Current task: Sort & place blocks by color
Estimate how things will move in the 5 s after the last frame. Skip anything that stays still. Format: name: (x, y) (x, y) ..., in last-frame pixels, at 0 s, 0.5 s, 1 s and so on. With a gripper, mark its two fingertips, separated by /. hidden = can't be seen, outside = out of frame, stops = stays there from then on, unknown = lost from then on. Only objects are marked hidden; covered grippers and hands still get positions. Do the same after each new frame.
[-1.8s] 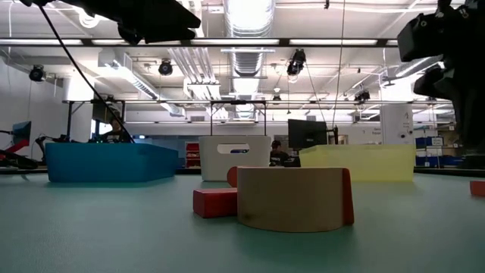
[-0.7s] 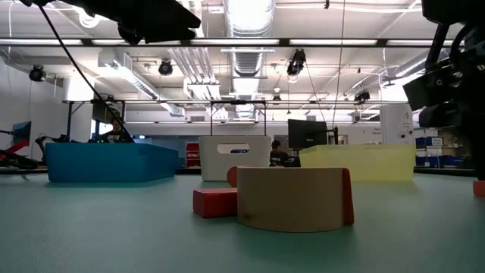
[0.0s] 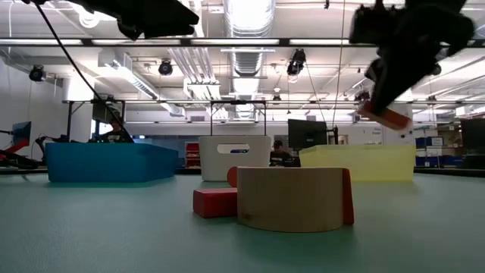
orange rectangular block: (384, 116) (340, 92) (302, 71) (291, 68) (275, 70) (257, 77) (243, 114) (237, 142) hidden hidden hidden
robot's left gripper: (190, 28)/(194, 19) (186, 23)/(192, 18) (186, 23)/(192, 19) (186, 24)/(192, 21) (183, 25)/(190, 23) (173, 22)/(182, 21) (167, 23)/(177, 23) (165, 31)/(175, 31) stops
robot's right gripper: (371, 110)/(367, 113) (313, 83)/(312, 84) (292, 64)/(293, 67) (283, 65)/(285, 68) (268, 47)/(270, 50) (249, 72)/(251, 74) (232, 115)/(234, 115) (232, 144)/(233, 144) (235, 153)/(236, 153) stops

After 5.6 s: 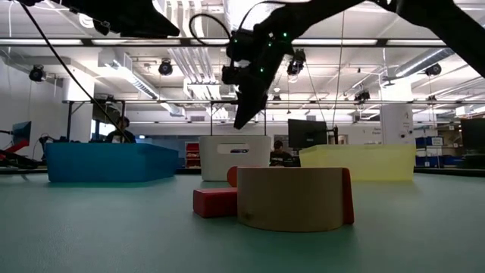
robot's left gripper: (165, 34)/(175, 31) (164, 34)/(175, 28) (163, 31)/(173, 22) (163, 29)/(172, 17) (161, 17)/outside (122, 80)/(127, 50) outside/(3, 135) outside outside outside outside
robot's right gripper: (237, 126)/(239, 127) (236, 95)/(236, 96) (237, 87)/(236, 89) (238, 89)/(237, 90) (231, 85)/(231, 86) (230, 84)/(230, 85) (230, 84)/(230, 86) stops

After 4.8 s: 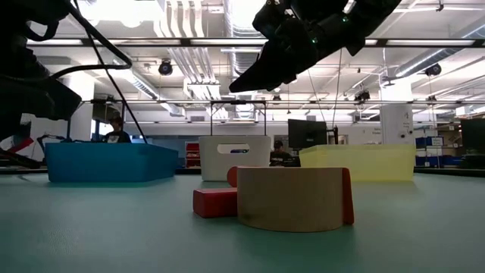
red triangular block: hidden hidden (55, 92) (126, 101) (133, 118) hidden hidden hidden hidden hidden hidden
robot's left gripper: outside outside (85, 93)/(93, 85) (140, 103)/(146, 99) (140, 129)/(146, 128) (134, 154)/(140, 156) (126, 159)/(132, 161) (126, 156)/(133, 159) (140, 111)/(147, 111) (178, 55)/(183, 46) (183, 54)/(185, 42)
robot's right gripper: (231, 87)/(230, 88) (237, 97)/(237, 98) (252, 97)/(251, 98) (274, 55)/(272, 56) (289, 52)/(287, 53) (290, 55)/(288, 56) (290, 55)/(288, 56) (290, 55)/(288, 56) (288, 55)/(287, 56) (282, 90)/(281, 92) (284, 89)/(283, 91)

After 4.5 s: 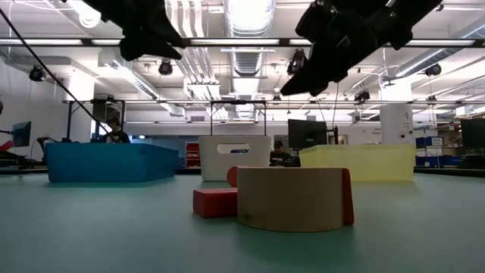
small red block: hidden hidden hidden hidden hidden hidden hidden hidden hidden (268, 148) (256, 129)
robot's left gripper: (178, 55)/(183, 46) (183, 54)/(185, 42) (182, 60)/(183, 49) (181, 62)/(182, 51) (181, 62)/(182, 51) (181, 62)/(183, 51) (182, 61)/(183, 50) (182, 60)/(184, 49) (182, 60)/(184, 49) (182, 59)/(183, 48) (186, 18)/(182, 9)
robot's right gripper: (282, 90)/(281, 92) (284, 89)/(283, 91) (280, 67)/(280, 70) (305, 92)/(304, 93) (310, 121)/(308, 122) (291, 124)/(288, 126) (282, 170)/(280, 163) (276, 185)/(274, 177) (273, 184)/(272, 179) (271, 171)/(270, 168) (242, 108)/(242, 119)

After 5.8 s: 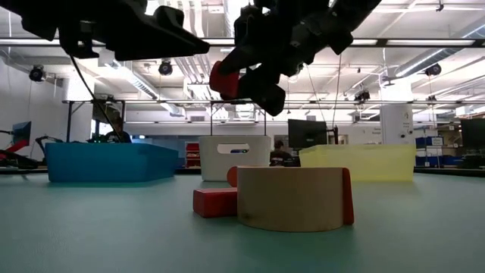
small red block: (224, 78) (221, 73) (216, 64) (216, 63) (216, 67) (186, 74) (161, 80) hidden hidden hidden hidden
robot's left gripper: (204, 46)/(193, 47) (210, 50)/(196, 51) (219, 56)/(208, 57) (215, 56)/(212, 56) (215, 58)/(211, 57) (202, 66)/(200, 64) (156, 81)/(156, 80) (140, 114)/(142, 114) (142, 152)/(144, 153) (142, 157)/(144, 159) (142, 143)/(144, 145)
robot's right gripper: (221, 72)/(222, 92) (216, 65)/(218, 86) (212, 54)/(213, 76) (213, 53)/(212, 75) (224, 62)/(224, 94) (281, 83)/(279, 105) (294, 95)/(291, 104) (295, 95)/(289, 103) (295, 102)/(289, 108) stops

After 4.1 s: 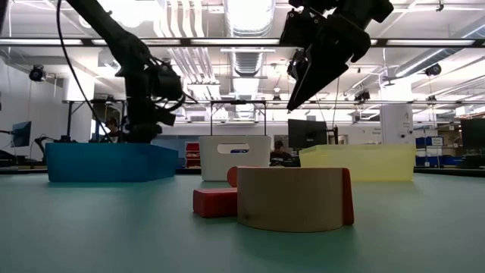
robot's left gripper: (141, 156)/(142, 157) (142, 157)/(144, 159) (142, 133)/(145, 134) (140, 93)/(145, 88) (14, 111)/(29, 105) outside outside outside outside outside outside
robot's right gripper: (295, 102)/(289, 108) (294, 101)/(289, 108) (293, 100)/(289, 108) (284, 94)/(278, 100) (279, 89)/(270, 92) (274, 88)/(265, 90) (274, 90)/(266, 92) (274, 90)/(267, 93) (274, 91)/(267, 93) (274, 90)/(267, 93) (291, 112)/(285, 120)

